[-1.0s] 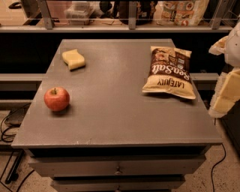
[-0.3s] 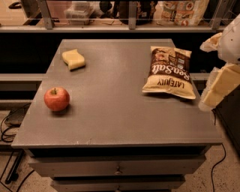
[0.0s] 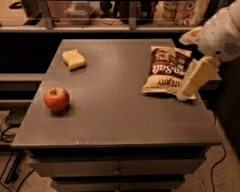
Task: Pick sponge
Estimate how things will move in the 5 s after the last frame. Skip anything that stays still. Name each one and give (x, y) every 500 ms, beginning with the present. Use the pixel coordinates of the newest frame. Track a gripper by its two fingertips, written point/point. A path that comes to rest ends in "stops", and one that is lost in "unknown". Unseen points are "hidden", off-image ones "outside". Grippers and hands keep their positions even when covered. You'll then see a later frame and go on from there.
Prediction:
robot gripper: (181, 97)/(180, 40) (160, 89)/(162, 34) (139, 84)/(144, 33) (116, 80)/(126, 36) (94, 76)/(109, 39) (87, 75)/(102, 40) (82, 74)/(100, 40) (71, 71)/(92, 42) (63, 70)/(84, 44) (61, 71)/(81, 47) (65, 67)/(78, 49)

